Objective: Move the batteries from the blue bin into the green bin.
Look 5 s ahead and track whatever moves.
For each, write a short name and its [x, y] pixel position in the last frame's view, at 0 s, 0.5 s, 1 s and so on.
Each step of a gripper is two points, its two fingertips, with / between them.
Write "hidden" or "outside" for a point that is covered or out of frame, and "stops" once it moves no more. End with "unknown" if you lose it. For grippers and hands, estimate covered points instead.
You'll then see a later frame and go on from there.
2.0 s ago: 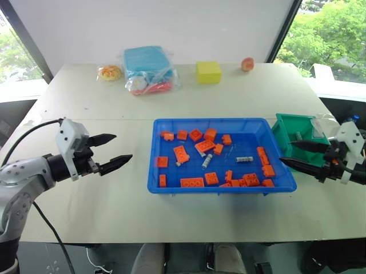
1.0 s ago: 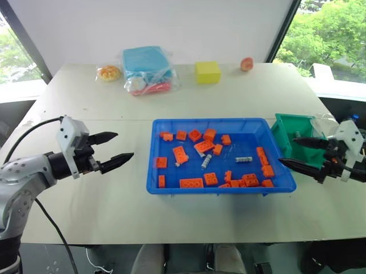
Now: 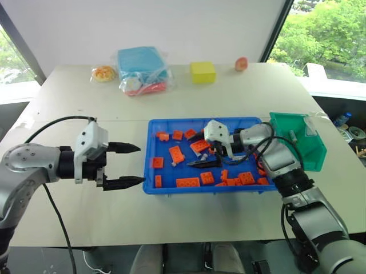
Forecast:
grey battery: [178, 161] [178, 161] [177, 161] [177, 160] [175, 161] [178, 161] [257, 128] hidden hidden hidden hidden
grey battery: [240, 158] [240, 158] [238, 158] [238, 158] [236, 157] [237, 157] [240, 158] [240, 157] [238, 157] [236, 156] [233, 155]
long orange brick: [177, 155] [176, 155] [174, 152] [170, 152] [168, 152] [168, 152] [172, 151] [171, 151] [170, 152] [167, 152] [165, 152]
left gripper: [141, 150]/[146, 179] [141, 149]/[147, 178] [142, 144]/[148, 173] [143, 143]/[148, 172] [143, 145]/[149, 174] [144, 146]/[150, 175] [150, 145]/[155, 173] [154, 140]/[158, 169] [155, 139]/[161, 167] [151, 140]/[158, 169] [149, 142]/[157, 170]
right gripper: [187, 140]/[186, 164] [178, 143]/[180, 170] [174, 146]/[174, 158] [173, 150]/[175, 155] [176, 153]/[181, 167] [180, 157]/[182, 164] [259, 130]/[257, 134] [265, 124]/[263, 136] [219, 124]/[219, 150] [203, 129]/[209, 151] [191, 134]/[200, 155]

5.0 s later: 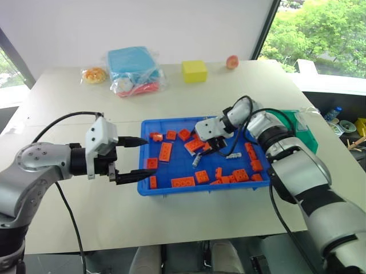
grey battery: [197, 160] [194, 159] [198, 160] [198, 160] [198, 160] [223, 152] [287, 135] [278, 139] [280, 140] [277, 140] [275, 139]
grey battery: [190, 150] [188, 150] [190, 151] [190, 151] [189, 150] [185, 149] [176, 148] [171, 148] [175, 148] [173, 148] [172, 149]
left gripper: [149, 142]/[157, 170] [147, 142]/[156, 171] [146, 148]/[155, 178] [156, 138]/[161, 168] [157, 140]/[162, 170] [157, 141]/[163, 170] [161, 141]/[165, 170] [158, 140]/[162, 170] [138, 141]/[145, 169] stops
right gripper: [191, 134]/[200, 155] [193, 139]/[198, 156] [216, 122]/[213, 143] [208, 152]/[194, 161] [202, 153]/[194, 163] [225, 150]/[221, 153] [288, 130]/[285, 132] [232, 100]/[218, 112] [182, 135]/[173, 150] [178, 138]/[172, 155] [174, 140]/[172, 159]

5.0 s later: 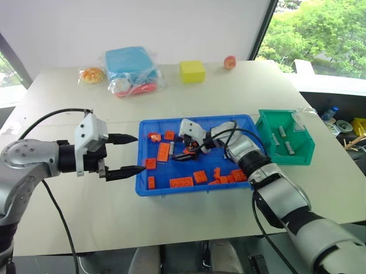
grey battery: [172, 149] [171, 150] [171, 150] [171, 151] [171, 151] [171, 150] [186, 142] [255, 116] [295, 143] hidden hidden
grey battery: hidden hidden hidden hidden hidden hidden hidden [236, 156] [234, 155] [235, 156] [249, 150]
long orange brick: [191, 148] [191, 148] [192, 148] [192, 148] [192, 148] [192, 148] [194, 148] [198, 148] stops
left gripper: [138, 139]/[146, 168] [139, 138]/[147, 166] [140, 136]/[147, 165] [141, 136]/[149, 165] [143, 136]/[149, 165] [144, 137]/[150, 166] [145, 137]/[152, 166] [157, 137]/[163, 166] [170, 134]/[173, 163] [174, 138]/[176, 167] [175, 140]/[177, 169]
right gripper: [174, 140]/[172, 159] [174, 143]/[172, 160] [173, 143]/[171, 159] [174, 143]/[172, 159] [174, 142]/[171, 160] [174, 143]/[169, 162] [187, 136]/[182, 149] [259, 108]/[248, 113] [300, 125]/[284, 130] [254, 137]/[252, 154] [250, 139]/[250, 156]

